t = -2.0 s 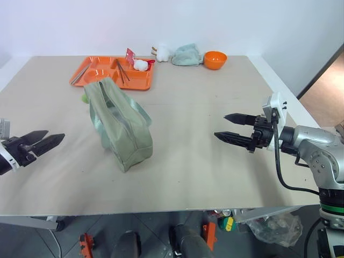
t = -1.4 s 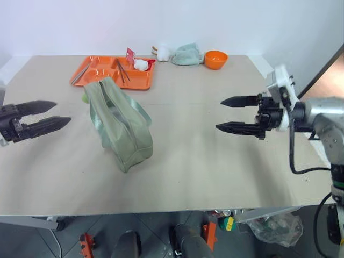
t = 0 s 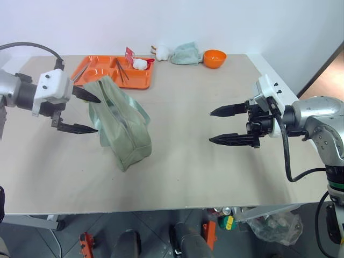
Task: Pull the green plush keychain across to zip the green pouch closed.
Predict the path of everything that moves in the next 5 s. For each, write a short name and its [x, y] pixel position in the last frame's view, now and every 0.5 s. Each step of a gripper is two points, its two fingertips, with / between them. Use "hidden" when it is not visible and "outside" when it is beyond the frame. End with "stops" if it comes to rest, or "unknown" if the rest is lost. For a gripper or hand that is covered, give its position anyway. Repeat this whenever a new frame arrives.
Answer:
green zippered pouch: [119, 124] [118, 124] [120, 123] [131, 124] [138, 115] [146, 101] [148, 106] [156, 114] stops
green plush keychain: [87, 98] hidden hidden hidden [88, 100] [101, 118] [103, 118] [108, 116] stops
left gripper: [101, 102]/[98, 131] [104, 107]/[100, 121] [104, 112]/[105, 118] [121, 110]/[124, 117] [138, 95]/[139, 98] [149, 89]/[150, 92] [149, 101]/[150, 105] [152, 103]/[159, 126] [160, 58]/[169, 85] [105, 80]/[119, 100] [104, 92]/[115, 112]
right gripper: [210, 114]/[209, 140] [209, 114]/[207, 141] [208, 113]/[206, 139] [207, 111]/[205, 137] [206, 111]/[204, 137] [205, 110]/[202, 136] [204, 110]/[202, 135] [204, 112]/[200, 138] [203, 112]/[200, 138] [204, 99]/[195, 121] [199, 103]/[190, 120]

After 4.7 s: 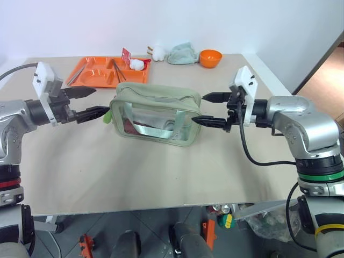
green zippered pouch: [156, 114] [155, 114] [156, 116] [161, 119] [165, 121] stops
green plush keychain: [108, 116] [107, 116] [108, 116] [113, 118] [116, 123] [116, 123] [116, 123] [116, 108] [131, 81] [153, 82] [156, 96]
left gripper: [97, 90]/[111, 109] [109, 93]/[118, 114] [106, 93]/[113, 111] [89, 92]/[97, 104] [98, 126]/[106, 142] [106, 126]/[110, 137] [113, 126]/[115, 131] [115, 113]/[115, 115] [125, 86]/[125, 90] [145, 83]/[145, 87] [143, 79]/[146, 94]
right gripper: [202, 98]/[191, 119] [197, 106]/[189, 120] [195, 115]/[189, 123] [199, 123]/[195, 126] [204, 122]/[201, 125] stops

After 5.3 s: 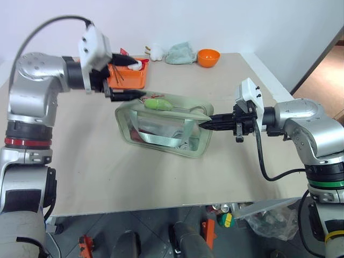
green zippered pouch: [164, 124] [163, 124] [162, 124] [162, 124] [163, 126] [163, 130] [165, 131] [168, 133] [172, 134] stops
green plush keychain: [158, 104] [157, 103] [156, 103] [156, 103] [156, 106] [158, 120] [150, 133] [151, 136] [153, 138] stops
left gripper: [139, 62]/[147, 94] [119, 88]/[126, 111] [112, 104]/[117, 122] [117, 110]/[121, 121] [121, 117]/[122, 119] [121, 127]/[122, 130] [123, 130]/[124, 132] [126, 130]/[127, 132] [129, 131]/[130, 133] stops
right gripper: [202, 123]/[198, 125] [201, 122]/[197, 125] [200, 122]/[197, 125] [200, 122]/[197, 125] [201, 123]/[198, 125] [203, 120]/[200, 124] [201, 105]/[200, 119] [207, 73]/[200, 90] [194, 67]/[188, 83] [181, 83]/[179, 95] [170, 100]/[170, 123]

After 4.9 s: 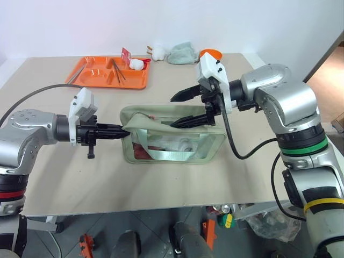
green zippered pouch: [172, 134] [172, 134] [172, 134] [171, 134] [170, 134] [169, 134] [167, 133] [167, 133] [168, 132] [169, 129] [171, 127]
green plush keychain: [153, 138] [153, 138] [153, 138] [153, 138] [152, 138] [151, 138] [150, 138] [150, 137] [153, 130] [161, 110] [175, 95]
right gripper: [170, 101]/[170, 125] [169, 98]/[169, 116] [166, 105]/[167, 115] [159, 117]/[164, 125] [153, 122]/[160, 130] [148, 124]/[154, 132] [144, 126]/[148, 134] [142, 127]/[145, 132] [146, 121]/[147, 124] [157, 100]/[158, 103] [172, 84]/[173, 88]

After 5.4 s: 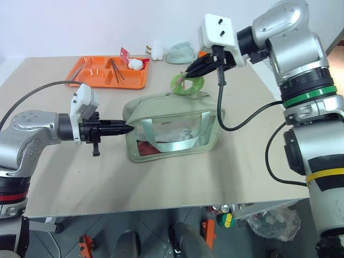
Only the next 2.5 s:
green plush keychain: [187, 84] [224, 92] [239, 119] hidden hidden [225, 142]
left gripper: [133, 126]/[134, 128] [134, 129]/[135, 131] [132, 130]/[134, 132] [131, 125]/[133, 127] [127, 121]/[130, 126] [120, 113]/[126, 123]
right gripper: [184, 73]/[185, 76] [221, 83]/[223, 87] [235, 112]/[236, 115] [218, 136]/[218, 139] [228, 124]/[225, 134] [240, 120]/[234, 139]

